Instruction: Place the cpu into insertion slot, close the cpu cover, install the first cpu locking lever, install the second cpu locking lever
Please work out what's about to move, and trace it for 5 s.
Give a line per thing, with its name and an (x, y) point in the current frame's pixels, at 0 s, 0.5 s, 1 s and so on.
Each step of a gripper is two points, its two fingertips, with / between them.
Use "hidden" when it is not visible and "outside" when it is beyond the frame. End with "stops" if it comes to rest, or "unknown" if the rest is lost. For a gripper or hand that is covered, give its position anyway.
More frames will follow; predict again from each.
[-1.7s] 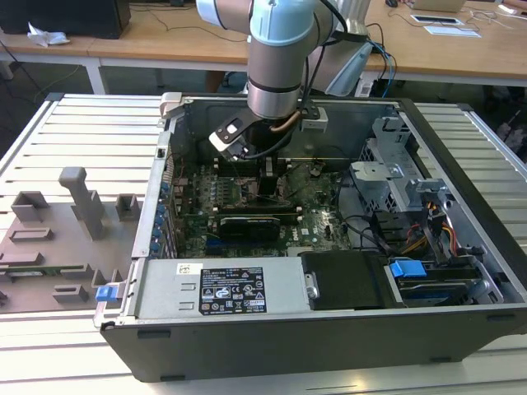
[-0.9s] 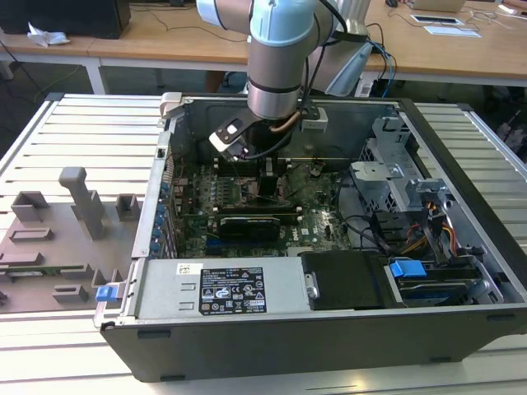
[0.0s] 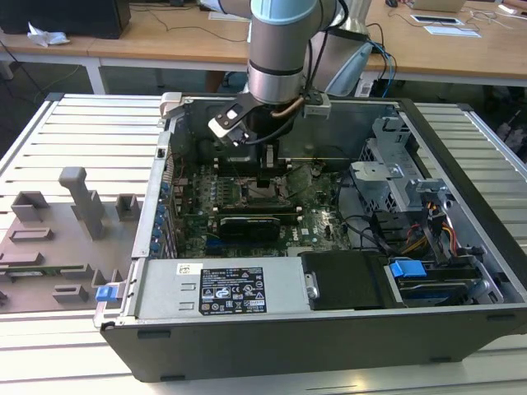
gripper: (263, 189)/(262, 180) (263, 174)/(263, 174) (264, 167)/(264, 167) (264, 167)/(264, 167) (264, 167)/(264, 167) (268, 167)/(268, 167) (278, 167)/(278, 167) (289, 167)/(289, 167) (299, 167)/(299, 167) (305, 167)/(305, 167) (311, 167)/(311, 167)

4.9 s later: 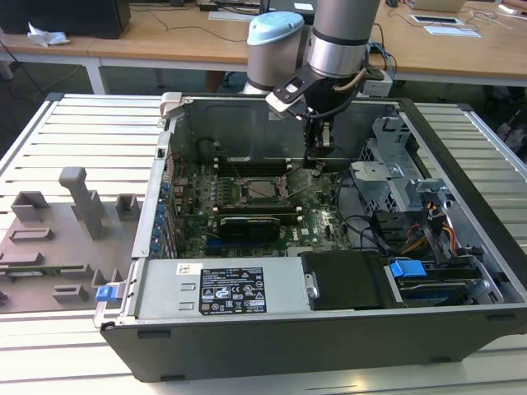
metal cpu socket cover: (297, 181) (297, 181) (297, 181) (297, 181) (283, 179) (281, 179) (281, 179) (281, 179) (273, 184) (263, 190) (263, 190)
gripper: (310, 167)/(310, 167) (316, 166)/(316, 166) (320, 169)/(320, 169) (318, 173)/(318, 173) (313, 173)/(313, 173) (305, 173)/(305, 173) (298, 173)/(298, 173) (294, 173)/(294, 173) (287, 173)/(287, 173) (284, 174)/(284, 173) (279, 174)/(279, 174)

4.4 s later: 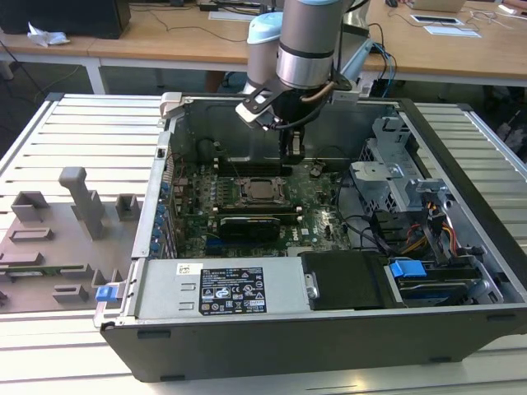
gripper: (284, 174)/(284, 173) (280, 174)/(280, 174) (274, 174)/(274, 174) (266, 175)/(266, 174) (261, 176)/(261, 176) (257, 177)/(257, 177) (254, 181)/(254, 181) (252, 186)/(252, 185) (245, 187)/(245, 187) (242, 188)/(242, 188) (247, 188)/(247, 188)

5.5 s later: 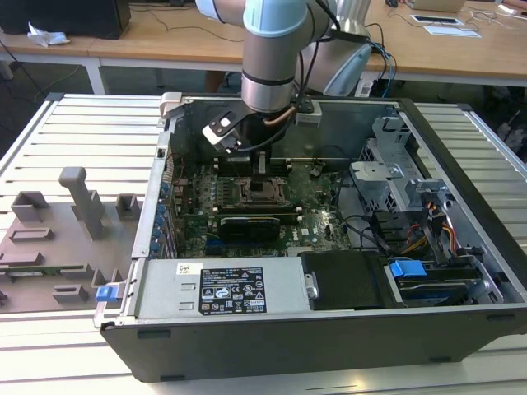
gripper: (256, 189)/(256, 188) (259, 180)/(259, 180) (260, 167)/(260, 167) (261, 160)/(261, 160) stops

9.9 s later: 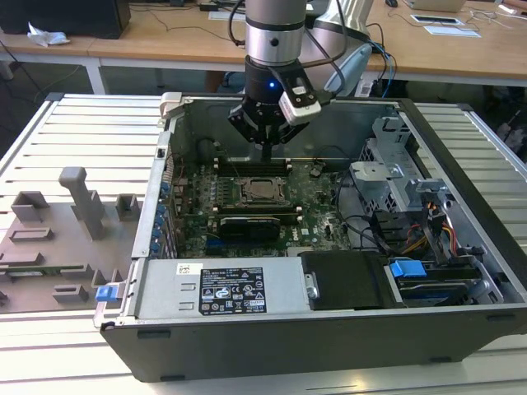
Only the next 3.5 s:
gripper: (266, 160)/(266, 160) (266, 160)/(266, 160) (266, 159)/(266, 159) (267, 159)/(266, 159) (266, 157)/(266, 157) (261, 157)/(260, 157) (250, 156)/(249, 156) (242, 156)/(242, 156)

